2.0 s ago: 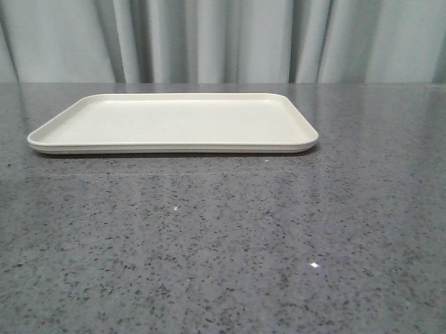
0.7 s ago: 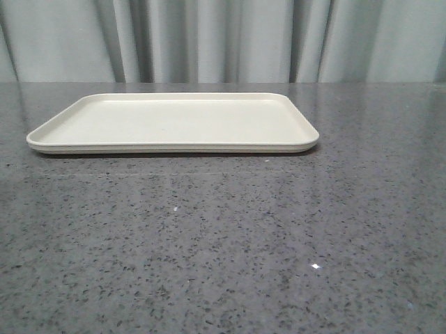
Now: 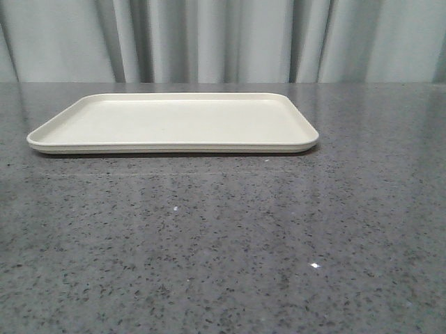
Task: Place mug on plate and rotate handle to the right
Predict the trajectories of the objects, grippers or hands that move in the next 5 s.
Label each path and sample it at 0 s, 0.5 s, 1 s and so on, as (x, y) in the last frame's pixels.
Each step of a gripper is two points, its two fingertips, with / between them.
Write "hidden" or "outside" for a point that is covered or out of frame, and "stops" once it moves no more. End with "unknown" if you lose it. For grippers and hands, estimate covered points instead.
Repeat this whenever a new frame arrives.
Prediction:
white smiley mug with black handle: hidden hidden hidden hidden hidden hidden hidden (88, 17) (148, 49) (188, 76) (189, 85)
left gripper: outside outside outside outside outside outside outside outside (144, 54)/(157, 50) (142, 58)/(162, 54) (139, 64)/(169, 60)

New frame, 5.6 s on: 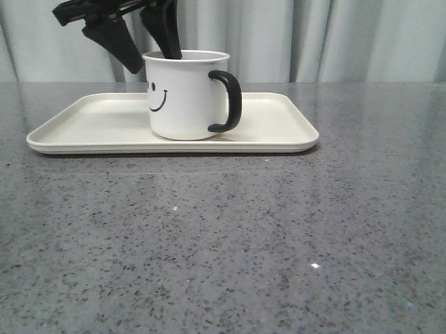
white smiley mug with black handle: (190, 95) (190, 95) (190, 95) (190, 95) (190, 95) (190, 95) (190, 95) (191, 95) (193, 92) (202, 75) (193, 51)
right gripper: outside outside outside outside outside outside outside outside (210, 78)/(238, 81) (219, 57)/(229, 57) (199, 31)/(208, 30)

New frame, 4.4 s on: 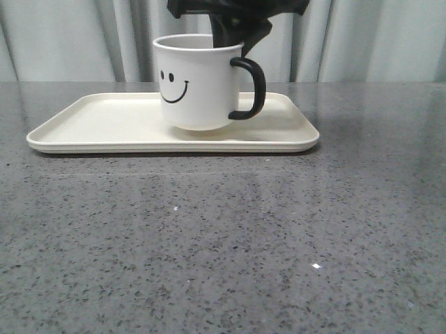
white smiley mug with black handle: (203, 82) (195, 48) (187, 63) (178, 78) (170, 93) (167, 96) stops
right gripper: (224, 65)/(233, 65) (201, 27)/(210, 26) (190, 45)/(199, 43) (179, 62)/(188, 60) (167, 80)/(176, 77) (164, 80)/(183, 75) outside outside outside outside outside

